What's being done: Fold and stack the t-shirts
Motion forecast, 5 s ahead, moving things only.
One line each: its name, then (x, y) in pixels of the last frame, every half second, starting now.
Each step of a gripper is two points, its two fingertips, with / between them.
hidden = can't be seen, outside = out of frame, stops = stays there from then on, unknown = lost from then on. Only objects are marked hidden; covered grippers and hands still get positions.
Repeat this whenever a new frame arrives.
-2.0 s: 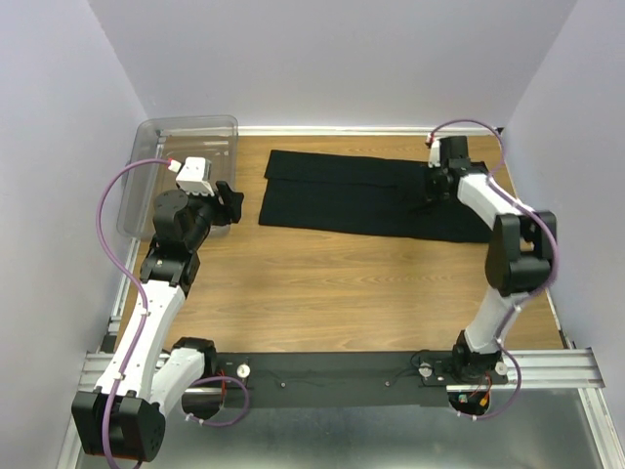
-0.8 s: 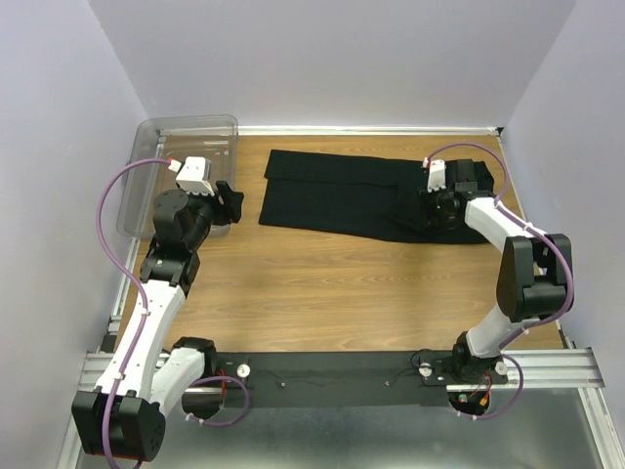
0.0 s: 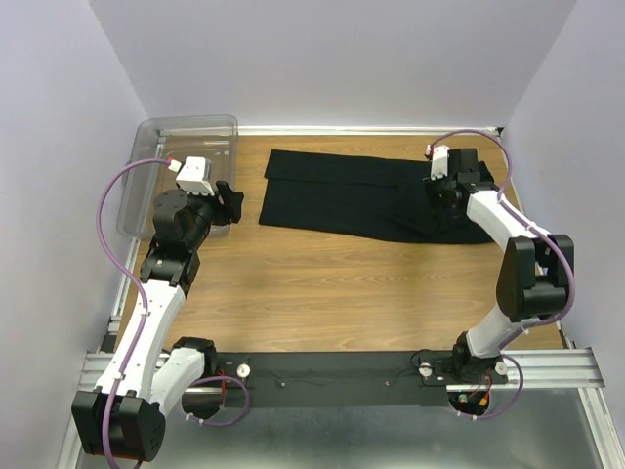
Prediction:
robot's right gripper: (429, 206)/(439, 203) (434, 214)/(434, 214) (434, 220)/(434, 220) (425, 220)/(439, 214) (435, 218)/(435, 218) (432, 221)/(432, 221) (402, 235)/(406, 232) (434, 212)/(443, 209) (443, 222)/(451, 218) (439, 227)/(446, 224) (445, 216)/(445, 216)

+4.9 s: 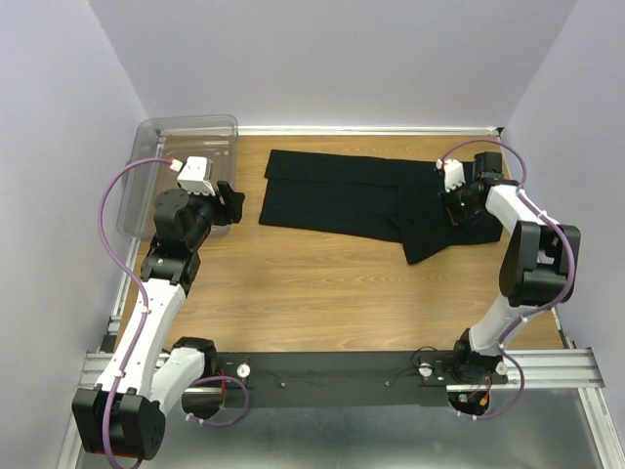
robot's right gripper: (444, 220)/(444, 220) (451, 187)/(451, 187) (451, 172)/(451, 172) (454, 159)/(454, 159) (453, 170)/(457, 169) (422, 171)/(431, 168) (399, 184)/(409, 180) (406, 192)/(409, 191) (401, 184)/(403, 184) (406, 190)/(417, 186) (428, 172)/(440, 170)

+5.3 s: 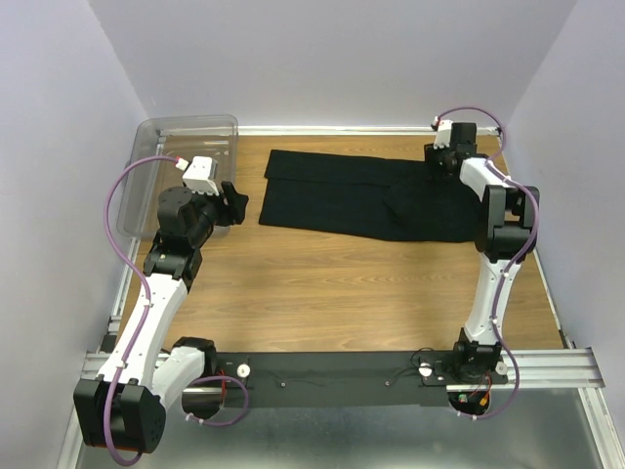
robot's left gripper: (225, 195)/(248, 196) (226, 196)/(249, 197) (227, 196)/(249, 198) (227, 196)/(249, 198) (242, 208)/(260, 208) (261, 235)/(279, 231) (265, 230)/(282, 226) (271, 226)/(288, 221) stops
robot's right gripper: (423, 173)/(434, 171) (418, 173)/(429, 171) (424, 173)/(424, 173) (432, 170)/(440, 169) (419, 174)/(437, 167) (446, 216)/(467, 212) (485, 229)/(504, 230) (485, 226)/(497, 226) (497, 230)/(497, 230) (502, 237)/(502, 237) (505, 240)/(508, 240)

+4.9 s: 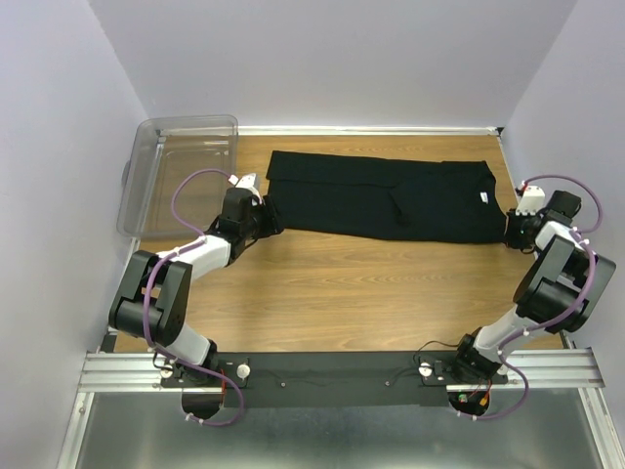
black t-shirt: (384, 197) (384, 197) (384, 197) (384, 197) (384, 197) (382, 211) (368, 238) (358, 254) (358, 254) (353, 251) (326, 234)
robot's left gripper: (271, 225)/(288, 221) (260, 202)/(280, 198) (281, 164)/(299, 161) (214, 166)/(241, 164) (194, 193)/(224, 190) (195, 193)/(225, 190) (260, 172)/(283, 177) (339, 183)/(354, 189) (360, 195)/(369, 200) (361, 201)/(361, 201) (303, 180)/(309, 179)
robot's right gripper: (504, 240)/(507, 240) (482, 228)/(512, 219) (425, 236)/(440, 219) (323, 258)/(326, 229) (314, 229)/(317, 215) (318, 236)/(318, 236) (335, 313)/(330, 285) (424, 226)/(453, 210) (431, 226)/(463, 216) (434, 226)/(466, 217) (438, 226)/(469, 219)

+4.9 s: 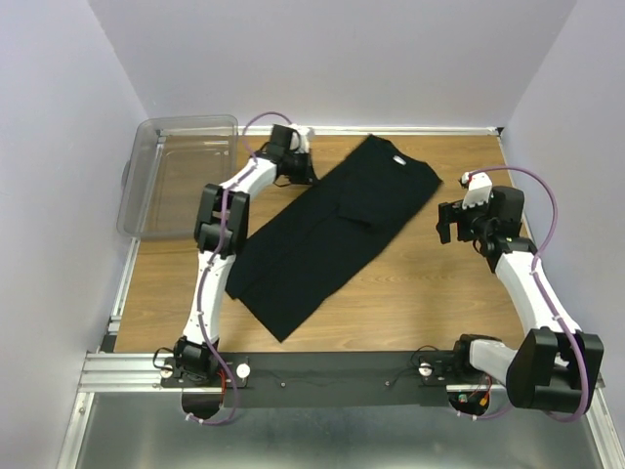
black t-shirt: (329, 235) (313, 230) (313, 230) (344, 224) (381, 219) stops
robot's left gripper: (320, 183)/(320, 183) (279, 150)/(300, 150) (200, 170)/(235, 174) (211, 202)/(243, 205) (238, 215)/(265, 218) (281, 264)/(303, 262) (282, 277)/(303, 270) (300, 291)/(311, 278) (308, 278)/(308, 277) (302, 282)/(302, 282) (302, 281)/(302, 281)
robot's right gripper: (438, 226)/(470, 218) (412, 202)/(433, 208) (393, 184)/(399, 190) (439, 180)/(440, 182) (436, 198)/(460, 196) (381, 308)/(374, 274) (380, 341)/(365, 308) (375, 330)/(365, 296) (373, 328)/(364, 296) (359, 320)/(356, 305) (357, 312)/(357, 312)

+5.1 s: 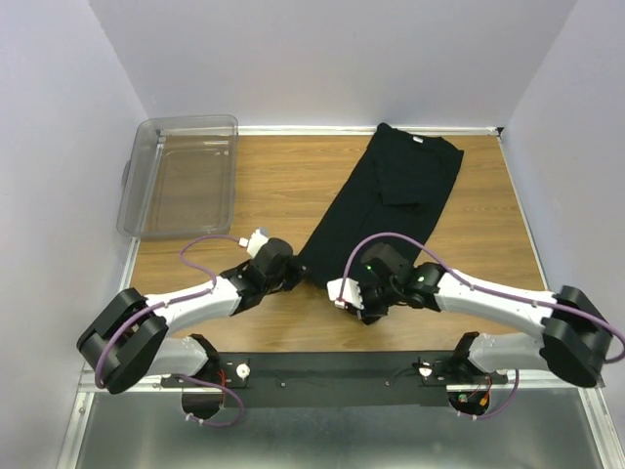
black t-shirt: (383, 217) (393, 207) (394, 199) (394, 198) (394, 197) (394, 197) (395, 197) (395, 197) (389, 211) (387, 218) (399, 196)
robot's left gripper: (311, 267)/(311, 267) (348, 205)/(348, 205) (364, 180)/(364, 180) (362, 178)/(362, 178) (361, 177)/(364, 175) (327, 167)/(344, 158) (324, 249)/(340, 237) (338, 226)/(345, 219) (329, 246)/(329, 246) (331, 227)/(331, 227) (378, 151)/(378, 151)
robot's right gripper: (355, 311)/(355, 311) (398, 247)/(398, 247) (417, 214)/(417, 214) (416, 211)/(416, 211) (415, 210)/(420, 205) (416, 212)/(429, 196) (394, 283)/(404, 259) (399, 269)/(408, 251) (392, 279)/(392, 279) (382, 275)/(382, 275) (439, 199)/(439, 199)

